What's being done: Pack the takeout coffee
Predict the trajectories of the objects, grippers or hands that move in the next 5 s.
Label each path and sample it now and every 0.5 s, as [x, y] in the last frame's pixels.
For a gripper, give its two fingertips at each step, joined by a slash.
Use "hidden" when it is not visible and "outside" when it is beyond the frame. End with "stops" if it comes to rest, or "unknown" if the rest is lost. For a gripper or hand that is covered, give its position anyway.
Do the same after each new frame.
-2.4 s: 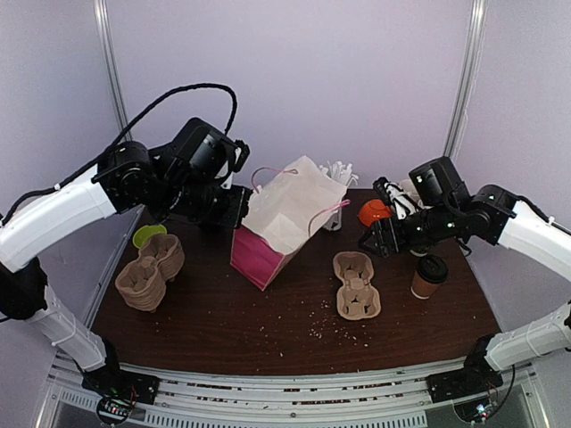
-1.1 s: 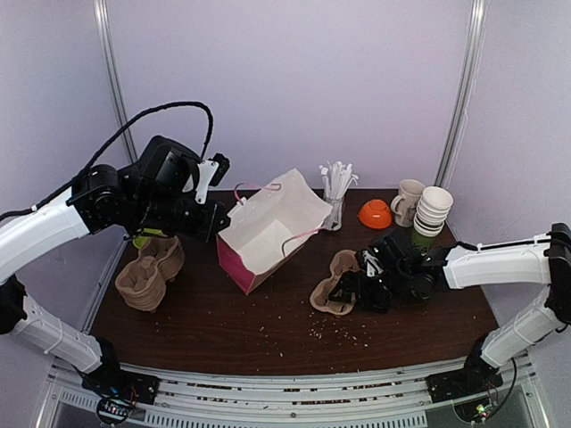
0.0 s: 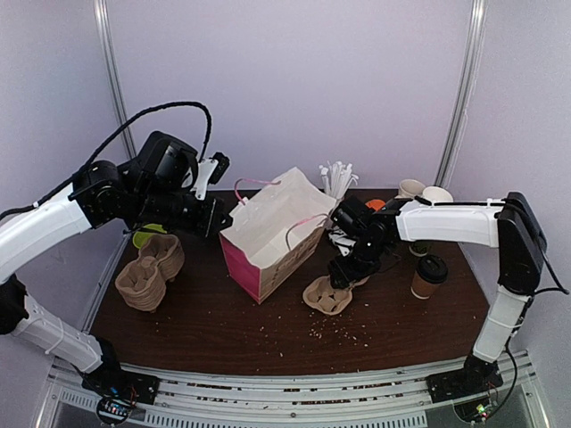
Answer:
pink and cream paper bag: [274, 235] [273, 240] [267, 236] [265, 236] [263, 237] [263, 237] [265, 239] [275, 241] [289, 244] [294, 242] [294, 240]
brown two-cup cardboard carrier: [338, 287] [338, 287] [335, 286] [334, 287] [335, 287] [340, 281] [351, 245] [354, 183] [333, 180] [318, 201] [317, 207]
robot's left gripper: [229, 222]/[230, 222] [228, 226]/[229, 226] [222, 224]/[222, 224] [221, 225]/[221, 226] [218, 226]/[219, 226] [218, 226]/[219, 227] [219, 228]/[220, 228] [230, 231]/[231, 231] [250, 222]/[251, 222] [257, 223]/[257, 223] [258, 221]/[259, 221]
robot's right gripper: [334, 285]/[354, 276] [331, 287]/[350, 278] [332, 291]/[348, 283] [329, 289]/[346, 281] [331, 289]/[342, 283] [337, 281]/[347, 276] [355, 242]/[366, 237] [372, 158]/[384, 157] [335, 174]/[348, 169] [321, 187]/[335, 179] [315, 198]/[329, 190]

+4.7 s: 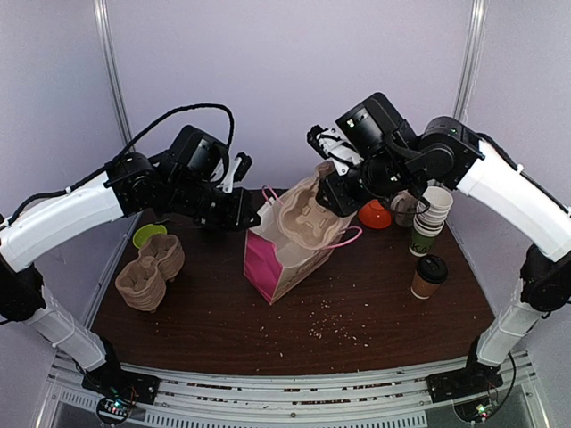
pink and cream paper bag: [294, 241] [294, 239] [294, 237] [292, 239] [298, 243] [295, 242] [292, 239] [291, 240] [285, 241] [282, 245] [277, 248]
brown two-cup cardboard carrier: [315, 209] [318, 206] [323, 205] [307, 205] [296, 200] [295, 209] [300, 219] [300, 219] [300, 222] [300, 224] [299, 228]
robot's left gripper: [258, 222]/[258, 222] [258, 221]/[259, 220] [258, 221]/[259, 221] [259, 220]/[260, 220] [259, 220]/[260, 220] [259, 220]/[260, 220] [259, 220]/[260, 220] [260, 220]/[261, 220] [264, 220]/[264, 220] [270, 222]/[270, 222] [278, 222]/[279, 221]
robot's right gripper: [319, 199]/[333, 191] [323, 199]/[337, 191] [334, 202]/[348, 194] [313, 197]/[327, 189] [302, 190]/[316, 183] [304, 201]/[318, 194] [309, 211]/[323, 204] [311, 216]/[325, 209] [305, 219]/[318, 212] [297, 216]/[310, 211] [297, 228]/[309, 223]

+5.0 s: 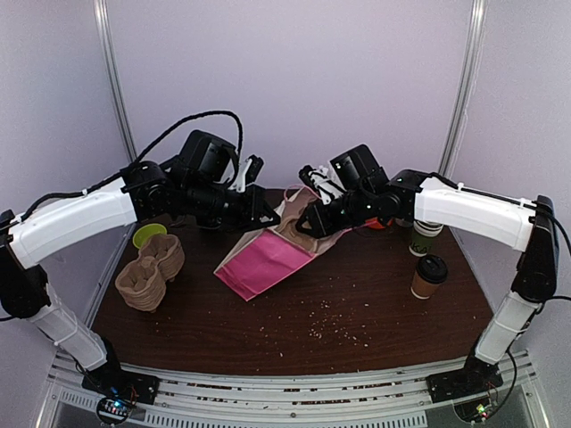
pink and cream paper bag: [277, 248] [277, 248] [296, 255] [294, 252] [292, 250] [290, 249] [290, 249] [289, 250] [281, 250] [280, 251] [284, 257]
brown two-cup cardboard carrier: [299, 228] [298, 227] [314, 228] [315, 228] [315, 227] [314, 227] [313, 228] [312, 228] [303, 233] [281, 248] [277, 256]
robot's left gripper: [278, 222]/[279, 221] [283, 223]/[284, 223] [300, 225]/[301, 225] [289, 233]/[306, 228] [273, 197]/[297, 199] [287, 184]/[306, 200] [300, 186]/[306, 192] [293, 191]/[294, 191] [283, 180]/[284, 181] [285, 177]/[286, 177] [275, 209]/[275, 209]
robot's right gripper: [297, 228]/[309, 223] [291, 222]/[303, 218] [308, 221]/[321, 216] [313, 223]/[326, 218] [311, 224]/[324, 219] [309, 222]/[322, 217] [308, 222]/[321, 217] [310, 226]/[323, 222] [311, 216]/[324, 213] [312, 221]/[323, 215] [330, 218]/[346, 210]

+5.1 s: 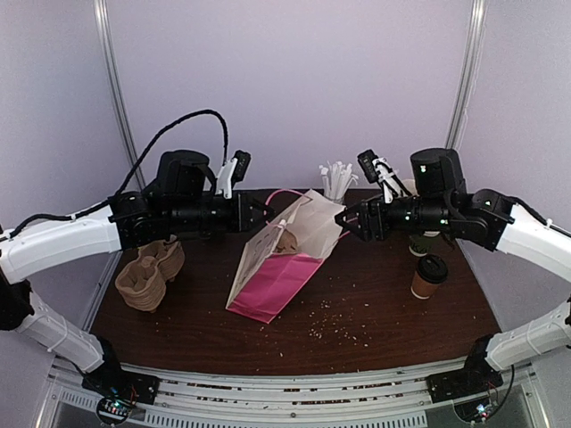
pink and cream paper bag: [285, 258] [288, 264] [284, 267] [283, 271] [277, 271] [275, 273] [277, 276] [277, 276] [275, 276] [273, 277] [277, 280]
brown two-cup cardboard carrier: [277, 257] [275, 267] [269, 273] [268, 274] [262, 274] [260, 275] [263, 276] [264, 276] [262, 275] [260, 277] [267, 278]
robot's left gripper: [272, 213]/[272, 213] [274, 199]/[274, 199] [275, 205]/[275, 206] [275, 209]/[276, 209] [275, 209]/[275, 210] [274, 211]/[274, 211] [273, 230]/[273, 231] [270, 226]/[270, 226] [271, 221]/[271, 221] [271, 219]/[271, 220] [269, 227]/[269, 227]
robot's right gripper: [336, 219]/[354, 211] [349, 181]/[372, 177] [332, 216]/[355, 203] [317, 221]/[339, 207] [313, 224]/[326, 216] [326, 233]/[329, 231] [330, 251]/[345, 239] [318, 229]/[339, 212] [311, 229]/[329, 215] [315, 233]/[316, 232] [326, 251]/[326, 251]

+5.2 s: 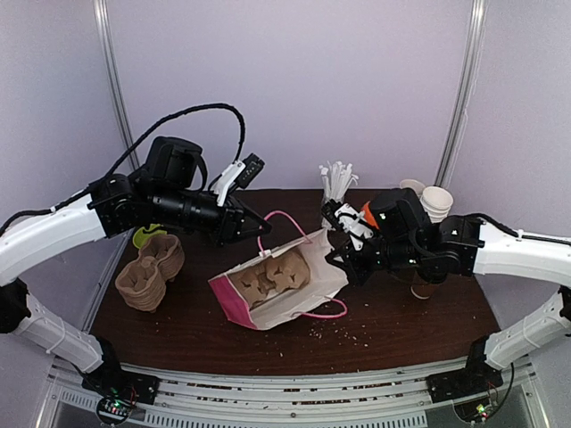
pink and cream paper bag: [278, 281] [283, 278] [288, 281] [292, 286] [297, 284] [288, 276] [283, 273] [283, 273] [285, 273] [288, 272] [291, 272]
brown two-cup cardboard carrier: [269, 278] [274, 272] [280, 275] [285, 281] [289, 279] [282, 265] [279, 259] [279, 259] [280, 259] stops
robot's left gripper: [269, 229]/[269, 229] [264, 223]/[269, 229] [239, 223]/[261, 243] [223, 230]/[248, 250] [222, 243]/[251, 260] [211, 235]/[241, 247] [213, 225]/[244, 229] [235, 211]/[263, 210] [240, 221]/[263, 220] [249, 226]/[266, 225] [247, 230]/[262, 229]
robot's right gripper: [328, 257]/[328, 257] [333, 248]/[333, 248] [340, 259]/[340, 259] [352, 274]/[352, 273] [352, 281]/[352, 281] [341, 305]/[351, 299] [338, 290]/[357, 284] [323, 287]/[337, 297] [305, 291]/[316, 307] [303, 283]/[313, 299] [314, 277]/[316, 281]

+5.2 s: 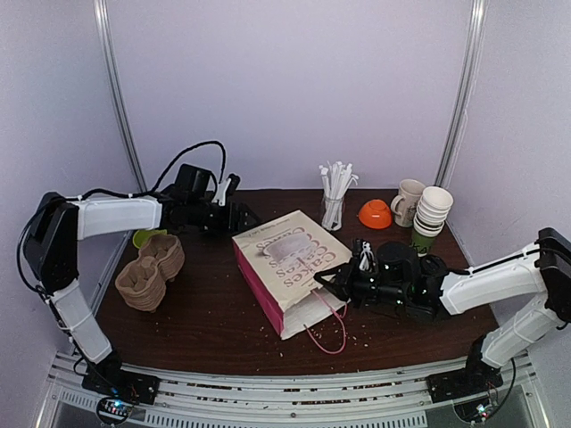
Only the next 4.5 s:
pink and cream paper bag: [293, 272] [288, 259] [293, 267] [297, 281] [295, 280] [294, 244] [287, 207] [259, 205] [248, 179] [254, 188]
brown two-cup cardboard carrier: [285, 259] [280, 249] [284, 258] [288, 271] [286, 271] [288, 243] [296, 231] [291, 271] [280, 267] [276, 266]
robot's left gripper: [242, 225]/[260, 223] [212, 210]/[237, 208] [222, 255]/[242, 251] [236, 259]/[245, 257] [241, 259]/[241, 259] [225, 209]/[225, 209] [239, 178]/[240, 178] [224, 179]/[225, 180] [178, 154]/[179, 154] [188, 171]/[189, 171]
robot's right gripper: [317, 276]/[317, 277] [308, 241]/[308, 241] [321, 276]/[321, 276] [326, 282]/[326, 282] [325, 283]/[326, 283] [328, 270]/[340, 273] [364, 243]/[381, 240] [374, 240]/[393, 238] [369, 248]/[389, 246] [364, 245]/[385, 243]

